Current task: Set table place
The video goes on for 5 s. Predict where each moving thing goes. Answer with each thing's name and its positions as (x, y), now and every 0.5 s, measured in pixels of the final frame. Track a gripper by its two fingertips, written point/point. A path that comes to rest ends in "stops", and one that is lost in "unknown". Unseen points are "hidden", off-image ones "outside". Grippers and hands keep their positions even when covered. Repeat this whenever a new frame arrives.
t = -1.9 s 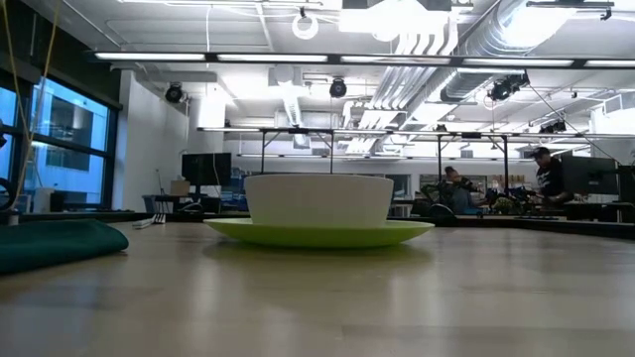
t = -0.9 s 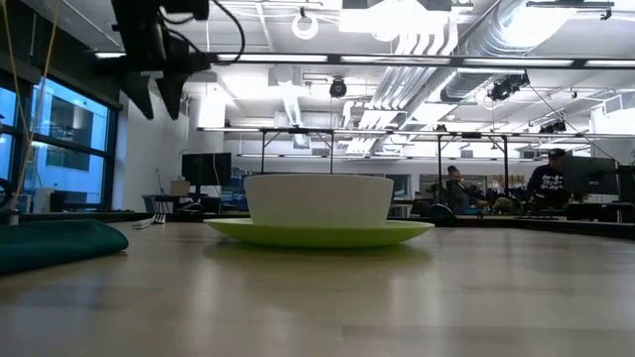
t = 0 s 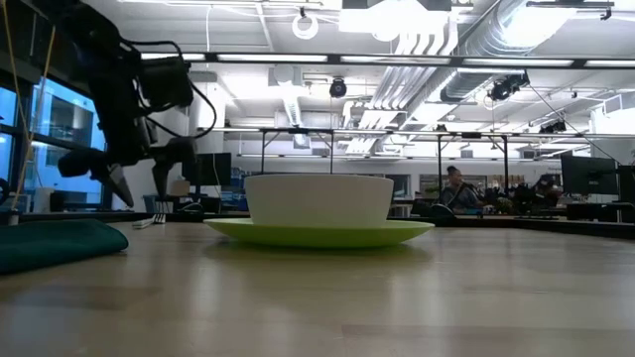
silver metal fork: (149, 221) (149, 221) (153, 221) (169, 202) (203, 117) (214, 23) hidden hidden hidden hidden hidden
robot's left gripper: (135, 204)/(163, 200) (132, 226)/(161, 222) (140, 228)/(143, 228) (157, 207)/(160, 206) (194, 131)/(196, 130) (212, 21)/(213, 19) outside outside outside outside outside

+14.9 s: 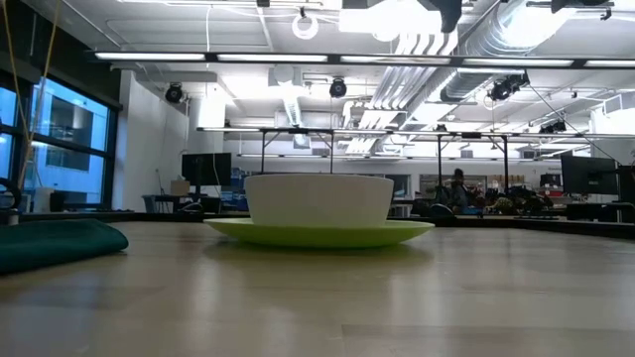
silver metal fork: (263, 2) (295, 9) (298, 9) (301, 9) (302, 8) (303, 7) (303, 8) (353, 10) (403, 12) (444, 12) (446, 5)
robot's right gripper: outside outside/(354, 1) outside/(294, 9) outside outside outside outside outside outside (440, 9)/(440, 10) outside

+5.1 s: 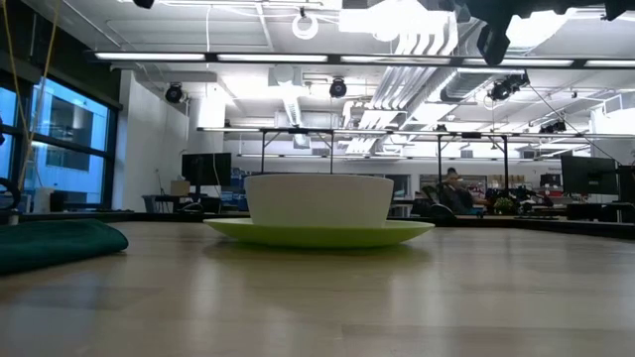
silver metal fork: (446, 4) (467, 55) (487, 107) (500, 153) (501, 191) (489, 208) (486, 214) (485, 214) (485, 214) (485, 217) (486, 230)
robot's right gripper: outside outside (474, 118)/(474, 119) (500, 158)/(501, 159) (489, 198)/(489, 199) (482, 223)/(482, 224) (475, 229)/(481, 236) (472, 228)/(479, 236) (470, 227)/(484, 241) (477, 237)/(493, 251) (479, 244)/(495, 254)

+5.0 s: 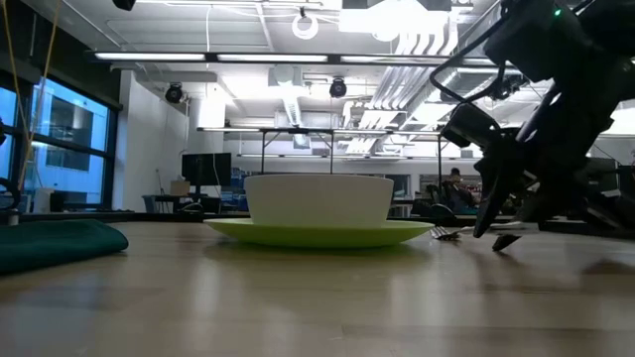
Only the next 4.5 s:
silver metal fork: (486, 230) (479, 241) (484, 241) (488, 241) stops
robot's right gripper: (479, 244)/(495, 254) (479, 243)/(496, 253) (483, 244)/(499, 253) (489, 237)/(505, 247) (526, 214)/(542, 222) (565, 168)/(575, 177) (455, 78)/(458, 89) outside outside outside

